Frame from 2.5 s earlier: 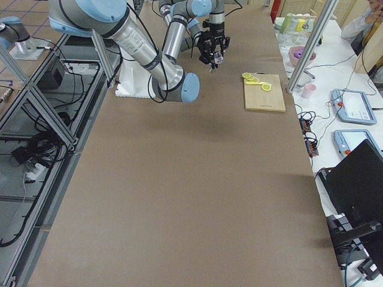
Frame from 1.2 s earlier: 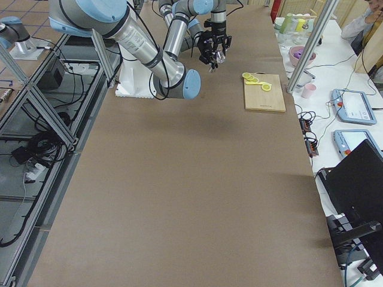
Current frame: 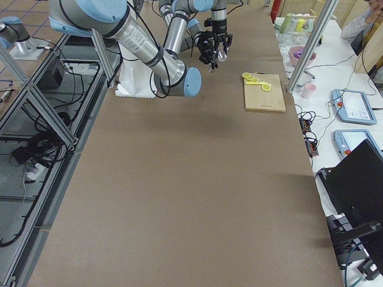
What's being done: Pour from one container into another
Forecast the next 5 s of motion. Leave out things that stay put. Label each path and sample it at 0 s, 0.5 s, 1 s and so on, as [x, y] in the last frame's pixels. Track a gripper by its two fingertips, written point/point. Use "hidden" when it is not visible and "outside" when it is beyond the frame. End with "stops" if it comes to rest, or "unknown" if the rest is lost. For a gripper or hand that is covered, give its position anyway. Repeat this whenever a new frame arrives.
small clear glass: [221, 55] [222, 55] [221, 55] [220, 55] [219, 55] [221, 55] [223, 61] [228, 71] [232, 81] [235, 91] [238, 103]
steel jigger: [213, 64] [213, 64] [213, 64] [213, 64] [213, 65] [214, 65] [216, 61] [218, 54] [221, 47] [221, 40] [216, 34]
robot's left gripper: [218, 67]/[216, 68] [219, 67]/[216, 68] [219, 67]/[216, 68] [218, 67]/[215, 68] [218, 68]/[215, 68] [218, 68]/[216, 69] [220, 67]/[218, 68] [224, 61]/[222, 62] [226, 50]/[224, 52] [226, 42]/[224, 44] [220, 30]/[219, 32]
robot's right gripper: [217, 58]/[225, 56] [218, 58]/[225, 56] [218, 58]/[225, 56] [216, 58]/[224, 56] [214, 57]/[221, 55] [215, 56]/[223, 54] [219, 61]/[227, 59] [226, 68]/[235, 65] [228, 79]/[238, 76] [231, 93]/[241, 91] [234, 104]/[245, 103]

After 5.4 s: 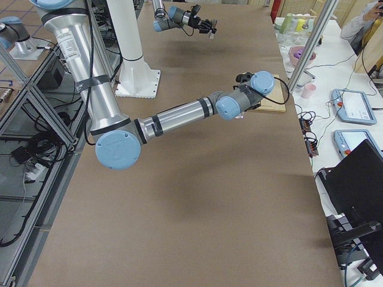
small clear glass: [239, 112] hidden hidden hidden hidden hidden [233, 139] [234, 133] [233, 127] [232, 124] hidden
steel jigger: [213, 29] [209, 30] [208, 32] [208, 34] [208, 37] [209, 41] [209, 44] [209, 47] [210, 49] stops
robot's left gripper: [218, 30]/[217, 32] [214, 32]/[213, 33] [213, 34]/[212, 35] [212, 36]/[212, 38] [212, 39]/[212, 40] [214, 43]/[213, 45] [214, 46]/[213, 47] [214, 49]/[213, 50] [214, 50]/[214, 52] stops
robot's right gripper: [234, 110]/[244, 109] [234, 116]/[244, 116] [235, 124]/[245, 123] [236, 130]/[246, 129] [235, 133]/[245, 132] [226, 137]/[236, 137] [229, 137]/[240, 138] [230, 130]/[240, 132] [231, 124]/[240, 127] [230, 119]/[239, 123] [227, 122]/[235, 126]

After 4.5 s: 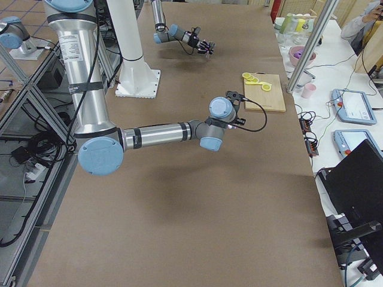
small clear glass: [232, 123] hidden hidden hidden hidden hidden hidden hidden hidden [222, 142] [222, 142]
robot's left gripper: [214, 52]/[214, 53] [215, 52]/[214, 54] [215, 52]/[214, 53] [216, 52]/[215, 54] [216, 52]/[215, 54] [215, 52]/[215, 54] [215, 53]/[215, 54] [215, 53]/[214, 55] [215, 52]/[214, 55] [215, 49]/[211, 56] [211, 50]/[207, 57]
robot's right gripper: [230, 119]/[239, 122] [226, 123]/[235, 126] [224, 131]/[232, 135] [222, 136]/[230, 140] [221, 138]/[229, 141] [220, 139]/[228, 142] [220, 139]/[228, 142] [220, 139]/[228, 142] [217, 136]/[231, 142] [217, 135]/[231, 141] [220, 128]/[235, 134]

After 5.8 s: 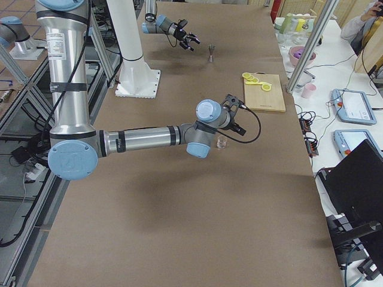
robot's left gripper: [201, 43]/[195, 50] [200, 38]/[193, 44] [207, 32]/[199, 38] [219, 30]/[211, 35] [221, 28]/[215, 33] [222, 26]/[217, 31] [218, 19]/[215, 24] [219, 14]/[218, 19] [221, 2]/[222, 7] [224, 1]/[225, 6] outside/[224, 2]
robot's right gripper: [227, 122]/[242, 131] [233, 139]/[245, 154] [232, 164]/[237, 184] [223, 181]/[221, 203] [215, 190]/[210, 212] [212, 194]/[206, 216] [213, 192]/[207, 214] [220, 180]/[214, 201] [222, 174]/[218, 195] stops

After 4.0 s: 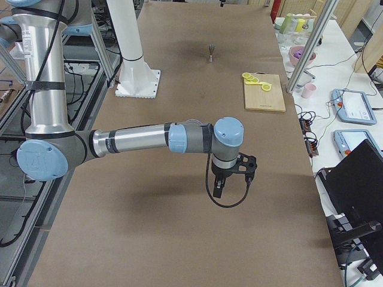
robot's left gripper: [221, 2]/[222, 7] [224, 1]/[225, 6] outside/[224, 2] outside/[222, 1] outside/[221, 1] stops

